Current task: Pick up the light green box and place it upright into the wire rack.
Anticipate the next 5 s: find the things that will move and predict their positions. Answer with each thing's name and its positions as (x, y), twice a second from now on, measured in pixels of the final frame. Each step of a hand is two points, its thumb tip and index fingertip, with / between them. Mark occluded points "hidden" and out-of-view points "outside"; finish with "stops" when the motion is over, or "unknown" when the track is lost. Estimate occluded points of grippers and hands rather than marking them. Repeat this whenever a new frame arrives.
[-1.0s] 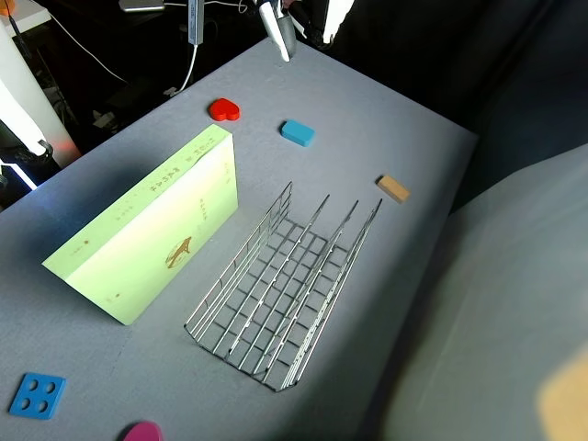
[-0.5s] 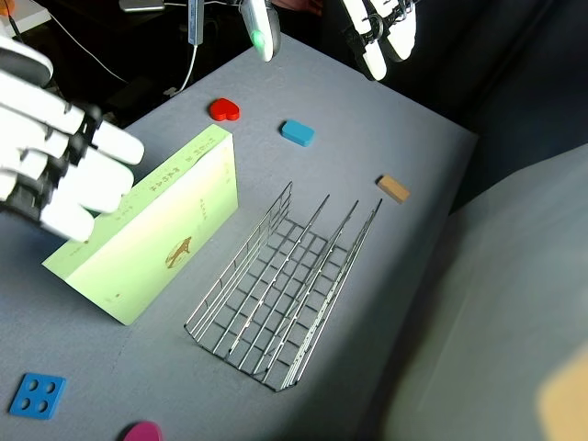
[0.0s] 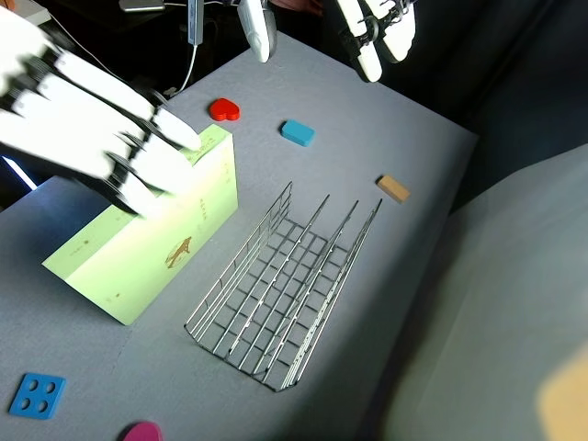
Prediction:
light green box: (151, 222) (151, 222) (151, 222) (151, 222) (151, 222) (142, 222) (134, 222) (133, 219) (166, 209) (199, 199) (226, 199)
left white robot hand: (83, 87)/(199, 145) (119, 129)/(243, 158) (124, 146)/(242, 173) (129, 164)/(242, 187) (134, 182)/(242, 202) (129, 184)/(221, 202) (124, 187)/(200, 202) (125, 186)/(191, 198) (151, 171)/(228, 175) (178, 157)/(265, 152) (204, 156)/(291, 150)
right white robot hand: (264, 62)/(373, 81) (265, 62)/(371, 82) (268, 62)/(373, 81) (271, 61)/(374, 79) (274, 60)/(376, 78) (273, 60)/(374, 78) (273, 60)/(372, 79) (273, 60)/(370, 79) (275, 59)/(369, 76) stops

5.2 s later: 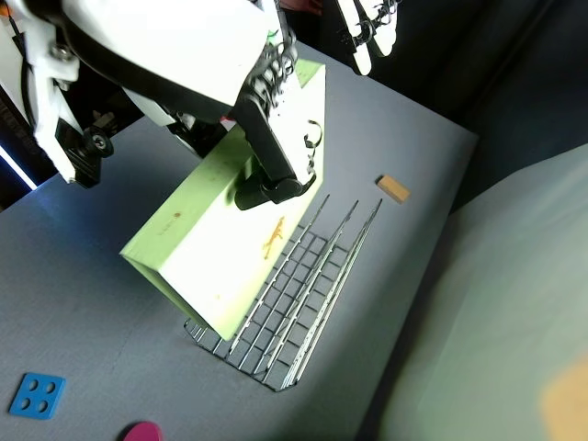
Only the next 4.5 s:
light green box: (235, 201) (239, 227) (243, 239) (247, 251) (250, 257) (254, 255) stops
left white robot hand: (214, 159)/(299, 154) (219, 195)/(302, 186) (223, 210)/(301, 203) (227, 224)/(299, 220) (231, 232)/(301, 230) (234, 230)/(306, 231) (220, 230)/(333, 227) (139, 189)/(292, 200) (40, 157)/(169, 183) (0, 161)/(90, 199)
right white robot hand: (277, 56)/(365, 74) (278, 54)/(367, 73) (279, 54)/(368, 72) (280, 54)/(369, 72) (280, 54)/(369, 72) (279, 54)/(368, 73) (278, 54)/(367, 74) (275, 53)/(365, 73) (263, 47)/(359, 69) (249, 52)/(345, 74)

